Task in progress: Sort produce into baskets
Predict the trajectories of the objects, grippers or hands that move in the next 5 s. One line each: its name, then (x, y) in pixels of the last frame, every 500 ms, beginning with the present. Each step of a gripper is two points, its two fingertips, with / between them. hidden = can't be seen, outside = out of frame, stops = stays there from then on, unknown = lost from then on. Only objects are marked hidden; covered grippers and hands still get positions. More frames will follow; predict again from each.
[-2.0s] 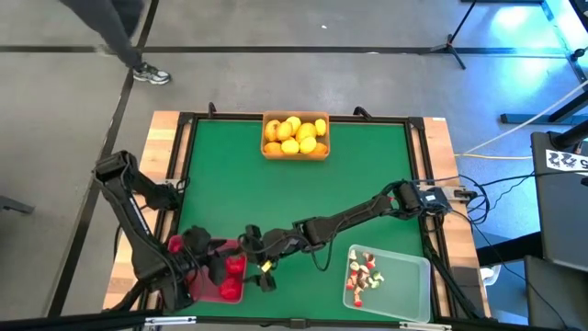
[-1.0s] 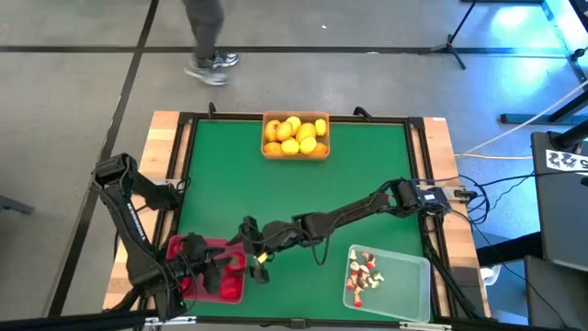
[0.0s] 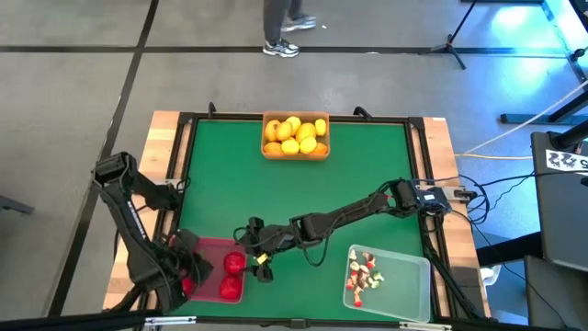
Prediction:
robot's left gripper: (192, 251)/(199, 255) (209, 237)/(215, 241) (222, 204)/(226, 210) (208, 171)/(211, 178) (198, 159)/(201, 167) (182, 138)/(181, 144) (184, 136)/(181, 141) (202, 192)/(200, 195) (203, 195)/(201, 200) (199, 238)/(199, 239) (223, 264)/(220, 267)
robot's right gripper: (237, 271)/(235, 246) (239, 266)/(235, 239) (273, 235)/(265, 207) (351, 169)/(349, 134) (439, 149)/(435, 114) (451, 151)/(449, 122) (459, 150)/(455, 123) (467, 160)/(458, 131) (457, 162)/(448, 137) (464, 170)/(451, 143) (468, 176)/(452, 148)

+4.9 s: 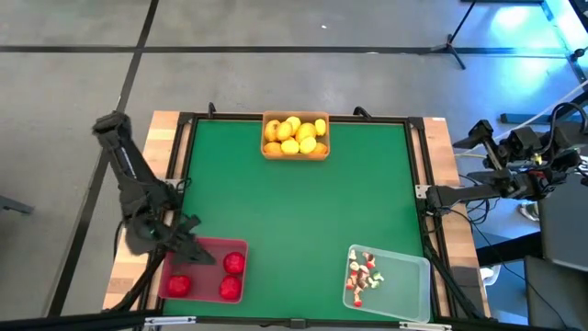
robot's left gripper: (214, 261)/(214, 263) (214, 217)/(206, 225) (174, 176)/(165, 183) (179, 177)/(172, 185) (188, 187)/(181, 196) (198, 212)/(190, 219) (205, 218)/(198, 226) (213, 209)/(208, 217) (223, 195)/(220, 203) (226, 192)/(222, 200) (229, 179)/(226, 186)
robot's right gripper: (467, 175)/(452, 147) (483, 181)/(463, 152) (515, 177)/(491, 148) (490, 185)/(469, 157) (415, 201)/(402, 176) (393, 210)/(382, 186) (389, 214)/(378, 190) (377, 211)/(370, 188) (374, 208)/(369, 185) (371, 202)/(369, 179) (370, 201)/(369, 178)

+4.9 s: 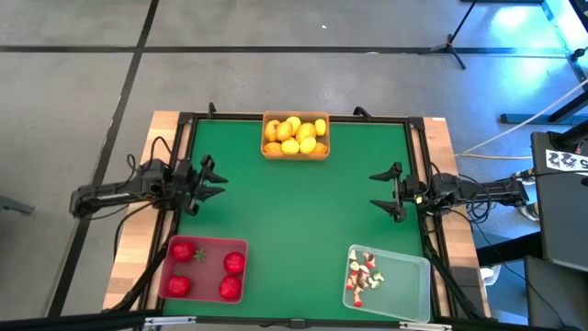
robot's left gripper: (228, 183)/(225, 190) (229, 171)/(228, 178) (228, 174)/(227, 181) (228, 175)/(227, 183) (233, 181)/(232, 188) stops
robot's right gripper: (370, 201)/(369, 178) (370, 201)/(369, 178) (374, 201)/(371, 178) (372, 204)/(369, 181) (374, 213)/(368, 190) stops

